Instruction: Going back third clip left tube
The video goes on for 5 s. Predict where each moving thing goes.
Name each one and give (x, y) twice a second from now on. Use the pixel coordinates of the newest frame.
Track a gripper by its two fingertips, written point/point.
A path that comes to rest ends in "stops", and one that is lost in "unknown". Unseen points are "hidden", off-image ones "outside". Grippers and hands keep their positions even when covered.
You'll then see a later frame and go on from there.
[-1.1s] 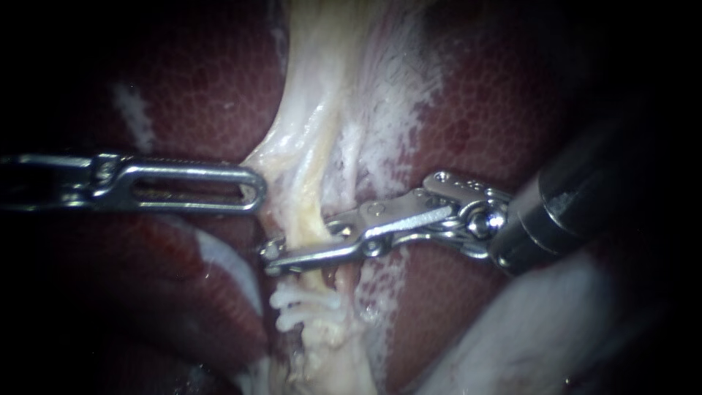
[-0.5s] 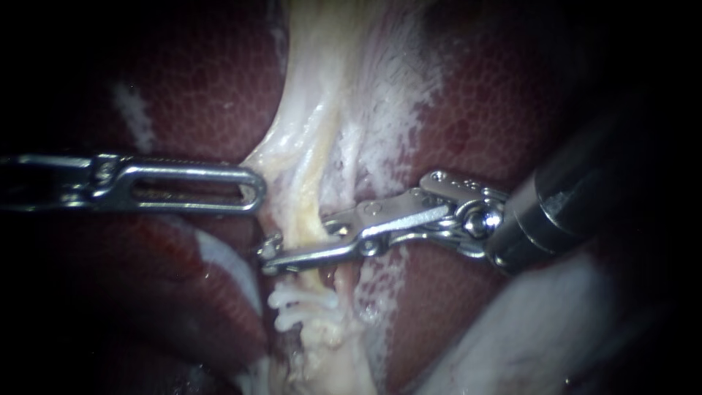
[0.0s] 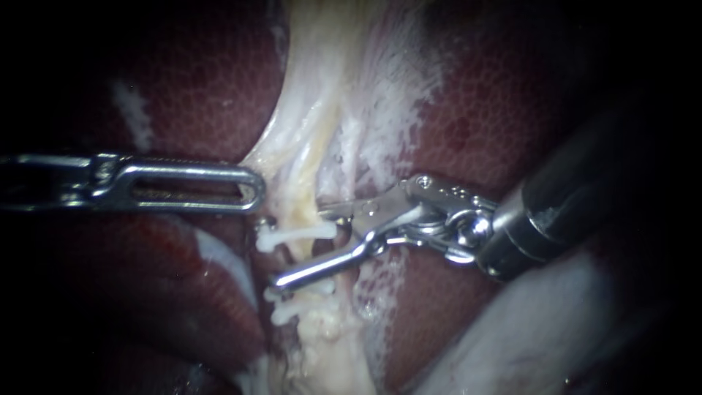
white surgical clip: (296, 235) (291, 233) (284, 235) (277, 237) (271, 236) (277, 232) (293, 225) (295, 224) (293, 227) (299, 231) (312, 233)
left gripper: (264, 188)/(259, 193) (264, 188)/(259, 193) (264, 188)/(259, 194) (264, 189)/(258, 195) (262, 188)/(257, 193) (257, 177)/(251, 183) (248, 167)/(242, 172) (248, 167)/(242, 172) (249, 167)/(243, 173) (258, 174)/(252, 180) (274, 185)/(267, 191)
right gripper: (258, 225)/(271, 286) (254, 224)/(267, 291) (246, 226)/(263, 298) (237, 228)/(258, 300) (231, 228)/(252, 298) (236, 222)/(253, 290) (253, 207)/(265, 270) (288, 195)/(301, 256) (355, 194)/(372, 258) (395, 191)/(413, 261) (413, 183)/(431, 256)

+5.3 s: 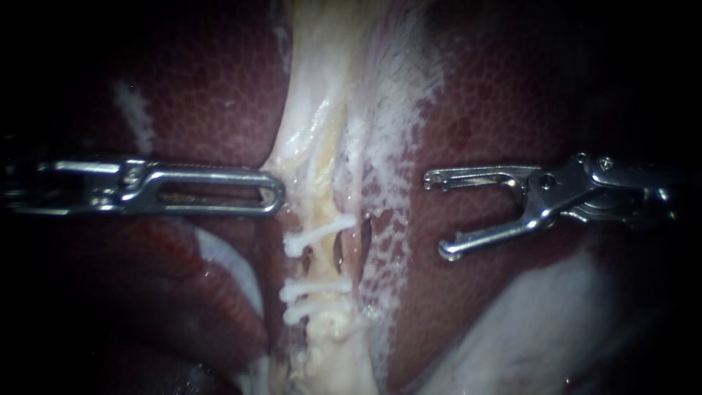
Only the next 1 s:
left gripper: (283, 192)/(276, 197) (298, 187)/(291, 192) (308, 186)/(301, 192)

